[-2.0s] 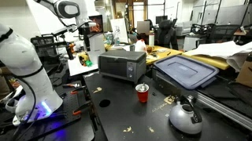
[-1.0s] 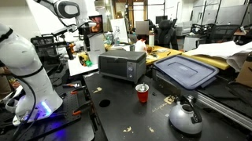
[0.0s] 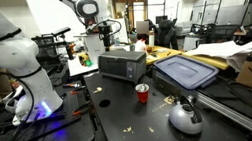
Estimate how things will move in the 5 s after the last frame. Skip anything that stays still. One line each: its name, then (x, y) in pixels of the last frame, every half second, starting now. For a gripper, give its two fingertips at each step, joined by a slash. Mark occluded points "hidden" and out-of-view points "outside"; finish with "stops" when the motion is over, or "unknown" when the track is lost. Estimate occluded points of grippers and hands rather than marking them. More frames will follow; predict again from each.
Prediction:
gripper: (109, 51)/(110, 46) (116, 53)/(120, 48) (121, 58)/(128, 53) (123, 66)/(133, 60) (125, 74)/(137, 69) (127, 77)/(140, 72) (130, 83)/(144, 79) (130, 87)/(145, 85) (130, 86)/(145, 82) (132, 85)/(146, 80) (134, 86)/(148, 82)

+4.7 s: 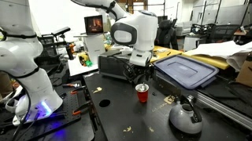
gripper: (133, 85)/(146, 80) (134, 88)/(149, 85) (134, 94)/(149, 92) (135, 95)/(150, 96) (135, 96)/(151, 98) (132, 95)/(146, 97) (131, 95)/(146, 96) (131, 97)/(145, 98) (134, 100)/(149, 103) (132, 100)/(146, 104) (131, 100)/(144, 105)

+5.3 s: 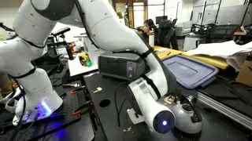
gripper: (132, 98)/(145, 102) (135, 94)/(148, 97) (136, 95)/(149, 98) (136, 96)/(148, 99) (135, 97)/(147, 99) (134, 98)/(146, 99) (134, 98)/(146, 98) (135, 96)/(143, 96) (137, 97)/(141, 97) (138, 101)/(142, 100) (140, 105)/(145, 104)

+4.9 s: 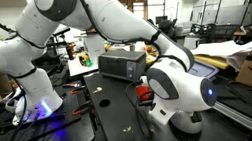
red plastic cup: (144, 95) (142, 95) (141, 94) (142, 91) (143, 91) (145, 91) (145, 89) (140, 89) (129, 91) (128, 87) (129, 82)
gripper: (140, 104)/(144, 104) (141, 105)/(146, 104) (139, 103)/(144, 101) (142, 100)/(147, 98) (148, 99)/(152, 96) (149, 99)/(153, 96) (150, 96)/(154, 92) (145, 93)/(148, 90) (131, 99)/(135, 96) (128, 94)/(133, 93) (127, 89)/(132, 89)

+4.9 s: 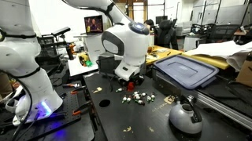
red plastic cup: (129, 82) hidden hidden hidden hidden hidden (146, 92) (147, 94) (146, 96) (145, 97) (143, 98)
gripper: (127, 90)/(132, 89) (133, 89)/(137, 90) (141, 95)/(146, 96) (144, 95)/(149, 97) (142, 96)/(147, 97) (140, 98)/(145, 99) (141, 98)/(146, 98) (142, 100)/(147, 100) (146, 101)/(150, 102) (145, 102)/(157, 102) (145, 101)/(160, 101)

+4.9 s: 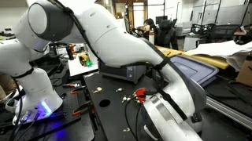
gripper: (144, 102)/(160, 102) (145, 97)/(160, 94) (138, 92)/(152, 87) (131, 90)/(144, 84) (126, 91)/(137, 84) (124, 88)/(133, 81) (126, 88)/(132, 81) (128, 89)/(133, 82) (128, 88)/(132, 82) (131, 89)/(134, 83) (134, 93)/(136, 87)

